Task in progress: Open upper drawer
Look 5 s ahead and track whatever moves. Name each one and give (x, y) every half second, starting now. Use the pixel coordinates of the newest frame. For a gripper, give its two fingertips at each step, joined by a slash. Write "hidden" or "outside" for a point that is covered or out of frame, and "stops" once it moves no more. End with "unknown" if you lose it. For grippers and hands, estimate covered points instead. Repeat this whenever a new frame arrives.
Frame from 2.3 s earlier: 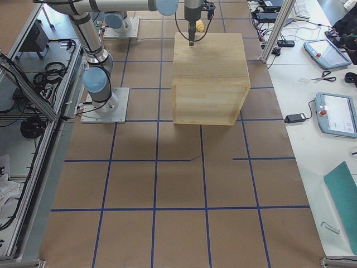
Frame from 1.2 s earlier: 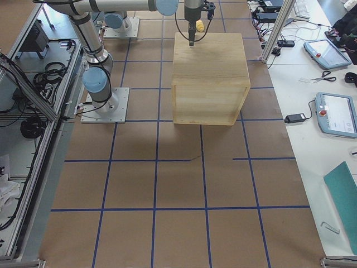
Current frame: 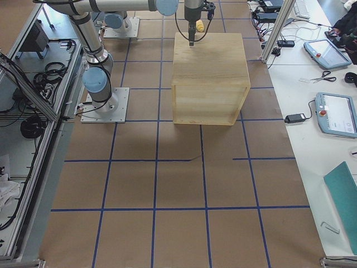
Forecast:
robot's left gripper: outside (198, 0)/(199, 7) (201, 11)/(204, 17) (203, 22)/(206, 28) (202, 30)/(205, 35) (201, 32)/(204, 38) (201, 35)/(204, 41) (200, 38)/(203, 44) stops

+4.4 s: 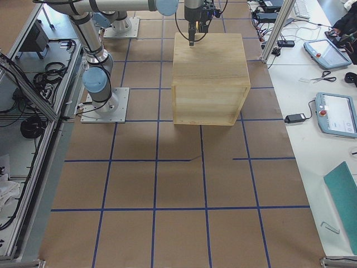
wooden upper drawer: hidden hidden hidden hidden hidden (210, 53) (209, 49) (209, 47) (209, 45) stops
robot's left gripper: (200, 39)/(203, 45) (201, 39)/(203, 46) (202, 37)/(205, 44) (203, 34)/(206, 41) (205, 31)/(208, 38) (205, 28)/(208, 35) (205, 24)/(209, 31) (207, 19)/(211, 26) (206, 15)/(211, 22) (207, 13)/(212, 20) (206, 16)/(211, 22)

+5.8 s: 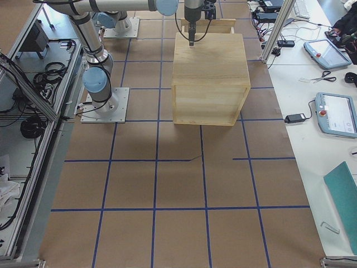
robot's left gripper: (206, 20)/(210, 26) (205, 19)/(210, 26) (206, 17)/(210, 24) (205, 20)/(210, 26) (206, 19)/(210, 25) (206, 17)/(210, 24) (206, 11)/(210, 18) (203, 3)/(208, 11) outside outside outside

